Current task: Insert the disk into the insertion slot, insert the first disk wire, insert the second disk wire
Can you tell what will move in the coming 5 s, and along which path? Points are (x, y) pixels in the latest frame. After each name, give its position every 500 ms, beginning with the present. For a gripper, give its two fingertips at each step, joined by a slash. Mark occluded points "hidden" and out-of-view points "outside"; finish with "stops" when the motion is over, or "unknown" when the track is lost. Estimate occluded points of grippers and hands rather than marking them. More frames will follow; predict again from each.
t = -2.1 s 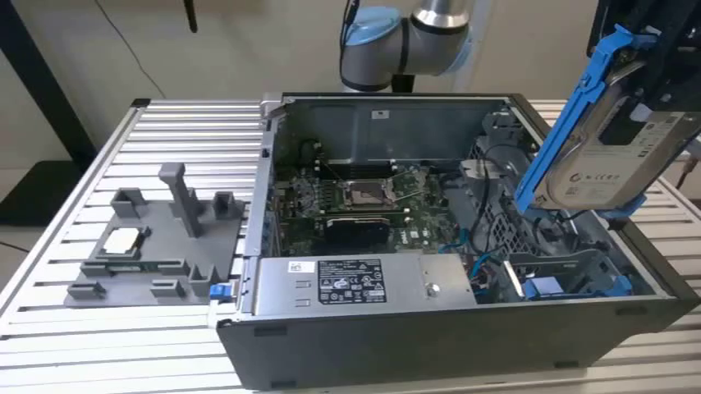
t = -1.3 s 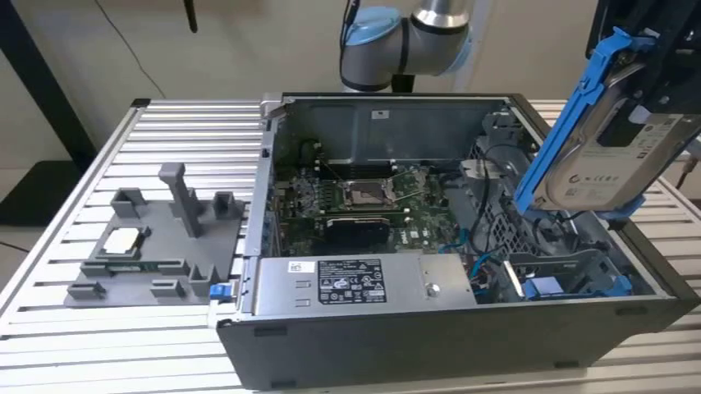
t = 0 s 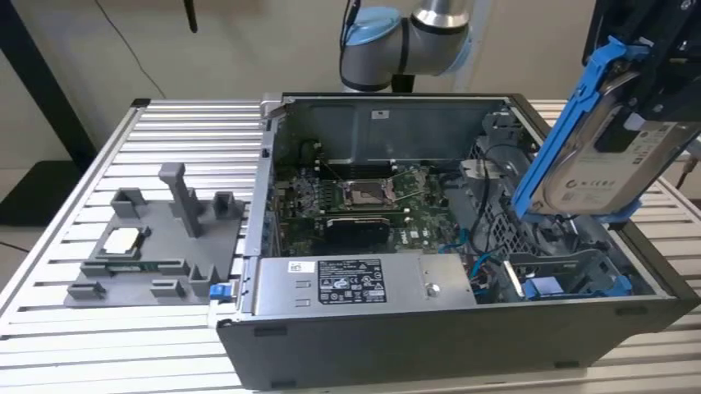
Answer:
hard disk in blue caddy: (618, 140) (616, 143) (614, 147) (613, 151) (612, 154) (611, 157) (610, 160) (609, 164) (609, 168) (609, 173) (610, 180)
gripper: (590, 130)/(606, 147) (588, 134)/(604, 150) (586, 137)/(602, 154) (585, 140)/(601, 157) (584, 144)/(600, 161) (583, 147)/(599, 164) (582, 150)/(597, 166) (581, 153)/(596, 170) (581, 156)/(596, 173) (582, 162)/(597, 178) (585, 168)/(600, 185)

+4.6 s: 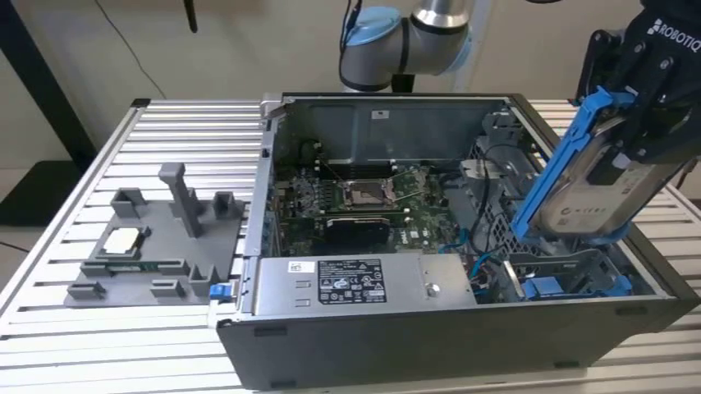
hard disk in blue caddy: (609, 174) (610, 181) (607, 189) (603, 196) (600, 202) (598, 207) (596, 212) (593, 217) (590, 221) (586, 226) (584, 227)
gripper: (583, 163)/(598, 180) (586, 169)/(601, 186) (584, 177)/(598, 194) (580, 185)/(595, 202) (577, 192)/(592, 210) (577, 198)/(591, 216) (578, 202)/(592, 220) (575, 208)/(588, 225) (570, 214)/(583, 231) (566, 220)/(579, 238) (565, 222)/(578, 239)

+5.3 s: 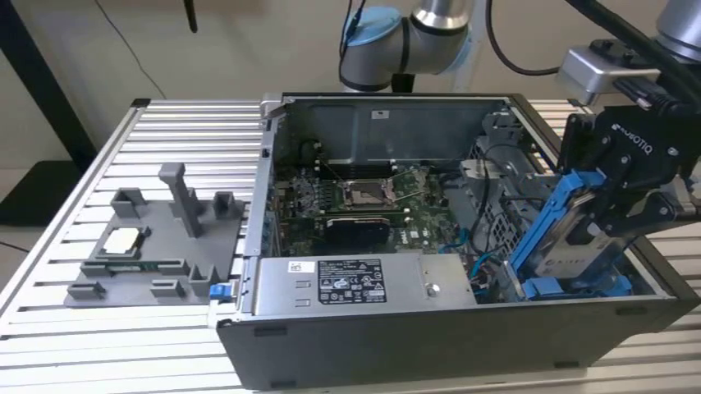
hard disk in blue caddy: (584, 228) (565, 257) (554, 275) stops
gripper: (564, 222)/(577, 240) (564, 221)/(578, 241) (566, 214)/(584, 238) (567, 208)/(584, 232) (560, 202)/(577, 225) (554, 196)/(570, 218) (552, 193)/(568, 215) (550, 194)/(565, 215) (547, 194)/(562, 215) (543, 190)/(556, 210) (545, 193)/(554, 208)

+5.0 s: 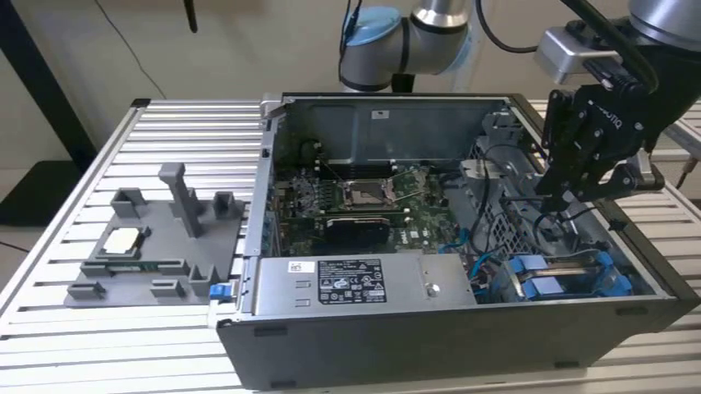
gripper: (545, 193)/(554, 208) (546, 195)/(555, 208) (549, 198)/(553, 205) (549, 199)/(553, 206) (548, 199)/(553, 206) (548, 201)/(552, 208) (549, 206)/(553, 213) (552, 212)/(556, 218) (556, 217)/(561, 224) stops

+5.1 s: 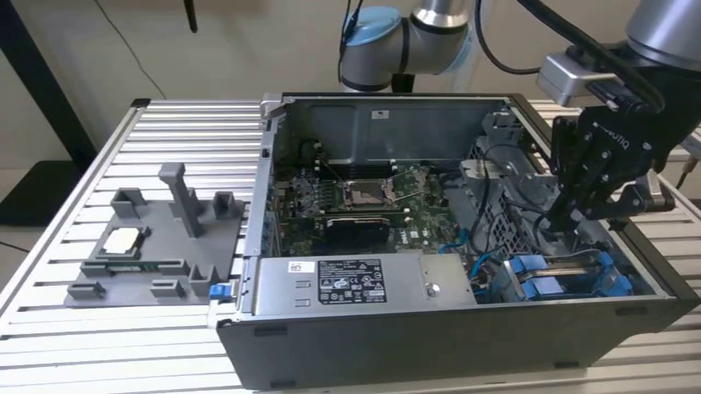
gripper: (558, 220)/(563, 227) (558, 221)/(563, 228) (558, 222)/(563, 229) (557, 223)/(562, 229) (557, 223)/(562, 230) (558, 225)/(562, 232) (560, 228)/(565, 234) (563, 229)/(568, 235) (566, 230)/(571, 237) stops

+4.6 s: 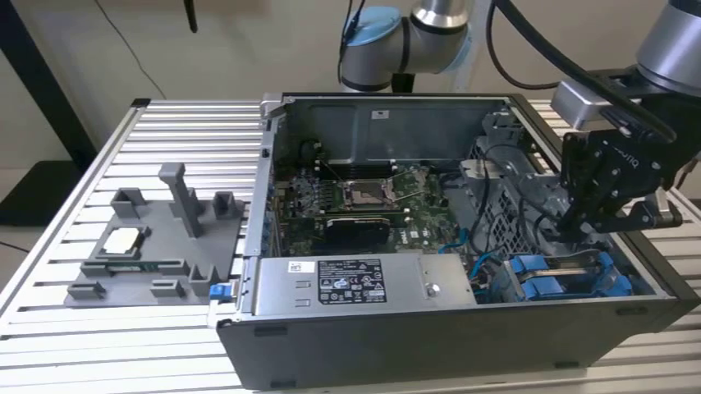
black disk wire: (544, 213) (544, 213) (545, 214) (548, 214) (551, 212) (553, 212) stops
gripper: (568, 232)/(573, 239) (568, 233)/(573, 239) (568, 234)/(573, 240) (570, 235)/(575, 242) (575, 237)/(580, 244) (581, 240)/(586, 247) (581, 244)/(586, 251) (580, 247)/(586, 254) (578, 251)/(583, 258) (575, 254)/(580, 261) (576, 247)/(585, 259)

